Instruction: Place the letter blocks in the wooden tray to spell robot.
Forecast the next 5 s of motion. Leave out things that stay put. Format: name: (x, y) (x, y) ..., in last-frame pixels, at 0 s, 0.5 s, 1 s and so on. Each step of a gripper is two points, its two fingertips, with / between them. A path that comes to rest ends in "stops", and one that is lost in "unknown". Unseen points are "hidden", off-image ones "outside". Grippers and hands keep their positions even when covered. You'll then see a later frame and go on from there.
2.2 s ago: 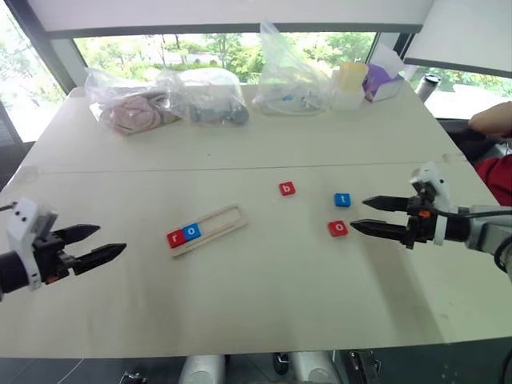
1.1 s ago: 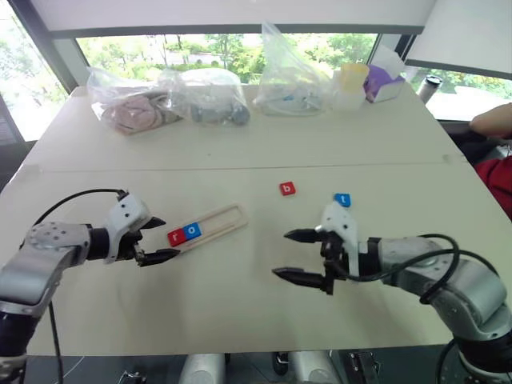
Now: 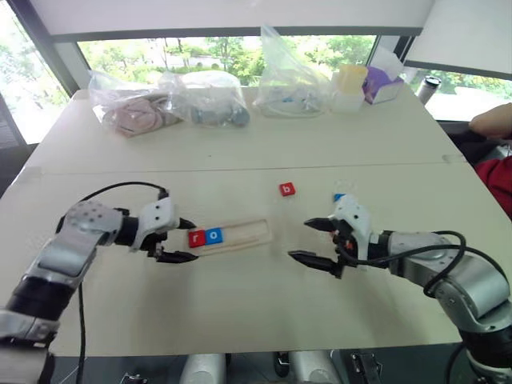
wooden tray: (230, 238) (241, 242) (239, 244) (235, 244) (232, 244) (232, 244) (233, 244) (235, 244) stops
red letter r block: (196, 238) (210, 238) (209, 238) (205, 238) (202, 239) (203, 239) (203, 239) (206, 238) stops
blue letter o block: (214, 236) (226, 238) (226, 239) (222, 239) (219, 240) (220, 240) (220, 240) (222, 239) stops
red letter b block: (287, 189) (286, 189) (284, 189) (280, 188) (285, 192) (320, 218) (349, 239) (355, 242) stops
red letter o block: (338, 229) (337, 229) (333, 227) hidden hidden hidden (327, 225) (330, 226) stops
blue letter t block: (342, 200) (341, 200) hidden hidden (330, 196) (331, 196) (331, 197) (334, 198) stops
left gripper: (197, 226)/(199, 257) (211, 224)/(209, 256) (198, 216)/(196, 248) (176, 201)/(184, 232) (171, 190)/(187, 220) (186, 193)/(200, 223) (197, 196)/(210, 225) (198, 198)/(210, 226) (191, 204)/(202, 234) (185, 210)/(194, 242) (181, 212)/(191, 245)
right gripper: (303, 223)/(287, 253) (312, 221)/(294, 248) (307, 188)/(281, 209) (296, 174)/(273, 186) (293, 189)/(277, 195) (327, 215)/(312, 221) (360, 230)/(342, 236) (390, 190)/(358, 206) (373, 206)/(355, 220) (356, 222)/(352, 234) (353, 227)/(348, 248)

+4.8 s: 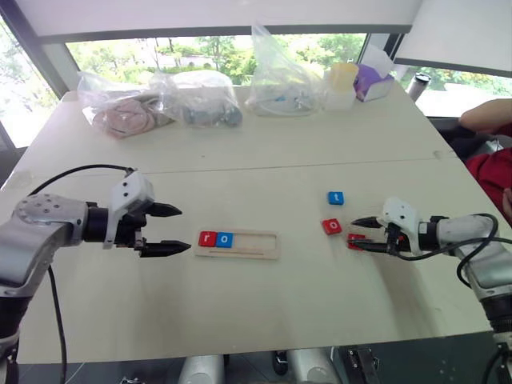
red letter b block: (356, 242) (361, 245) (361, 241) (275, 215) (243, 224) (238, 234) (235, 240) (236, 238) stops
left gripper: (182, 213)/(191, 246) (180, 211)/(190, 244) (181, 215)/(190, 247) (165, 226)/(176, 257) (168, 229)/(180, 259) (169, 228)/(182, 258) (171, 225)/(184, 255) (174, 225)/(186, 255) (179, 220)/(192, 249) (189, 205)/(203, 235) (193, 204)/(207, 233)
right gripper: (350, 223)/(346, 241) (356, 234)/(350, 260) (361, 232)/(356, 248) (275, 205)/(272, 223) (243, 214)/(240, 233) (236, 222)/(233, 247) (233, 219)/(229, 255) (234, 211)/(229, 245) (260, 207)/(248, 237) (319, 204)/(294, 224) (333, 213)/(312, 228)

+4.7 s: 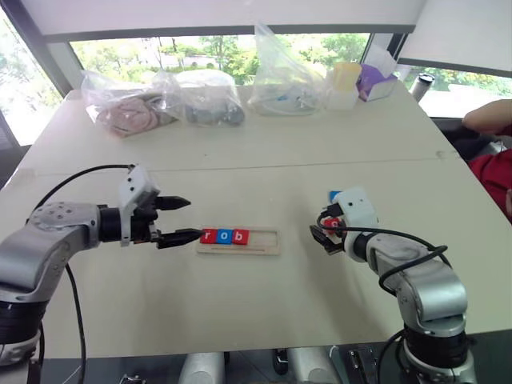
red letter o block: (333, 226) (328, 227) (322, 229) (319, 233) (315, 236) (294, 227) (266, 215) (260, 226) (254, 233) (251, 235) (249, 236)
left gripper: (191, 202)/(206, 232) (194, 204)/(207, 234) (195, 206)/(208, 235) (197, 206)/(208, 236) (198, 206)/(207, 237) (191, 211)/(203, 242) (183, 214)/(197, 245) (183, 217)/(197, 247) (183, 217)/(198, 247) (187, 214)/(202, 243) (195, 206)/(212, 235)
right gripper: (334, 208)/(310, 226) (333, 217)/(314, 229) (330, 222)/(315, 233) (327, 219)/(318, 241) (325, 215)/(321, 250) (296, 212)/(294, 239) (265, 207)/(262, 225) (259, 218)/(256, 235) (254, 224)/(251, 242) (268, 220)/(262, 235) (311, 203)/(294, 211)

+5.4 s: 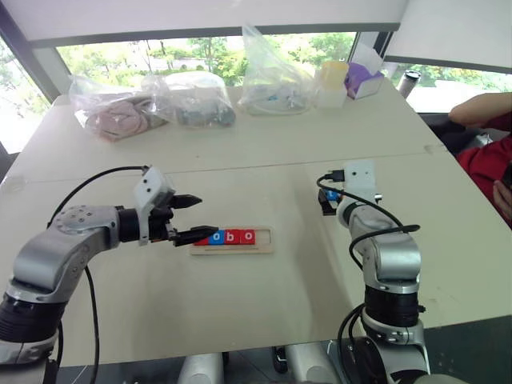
blue letter t block: (330, 194) (328, 194) (334, 198) (330, 235) (326, 236) (328, 240) (327, 238) (309, 237) (287, 238) (265, 238) (266, 238)
left gripper: (202, 200)/(219, 228) (202, 200)/(219, 228) (203, 202)/(219, 230) (208, 204)/(222, 232) (204, 204)/(218, 232) (208, 207)/(214, 241) (199, 218)/(210, 251) (197, 218)/(210, 252) stops
right gripper: (346, 190)/(320, 192) (338, 192)/(311, 194) (342, 197)/(326, 199) (339, 230)/(322, 235) (345, 175)/(311, 196) (337, 218)/(336, 253) (321, 220)/(329, 255) (303, 221)/(309, 252) (283, 225)/(286, 249) (262, 229)/(263, 247) (265, 229)/(265, 247)

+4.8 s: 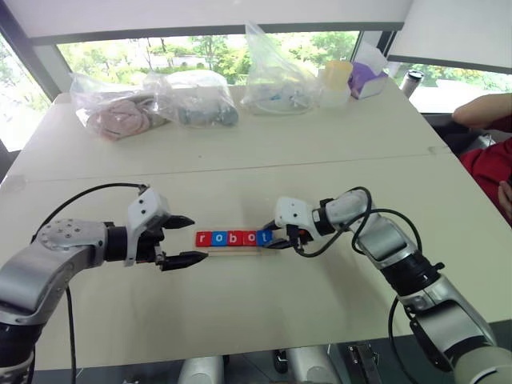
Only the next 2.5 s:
right gripper: (262, 229)/(263, 246) (268, 229)/(268, 248) (262, 227)/(262, 245) (255, 217)/(258, 248) (270, 202)/(267, 236) (271, 198)/(267, 230)

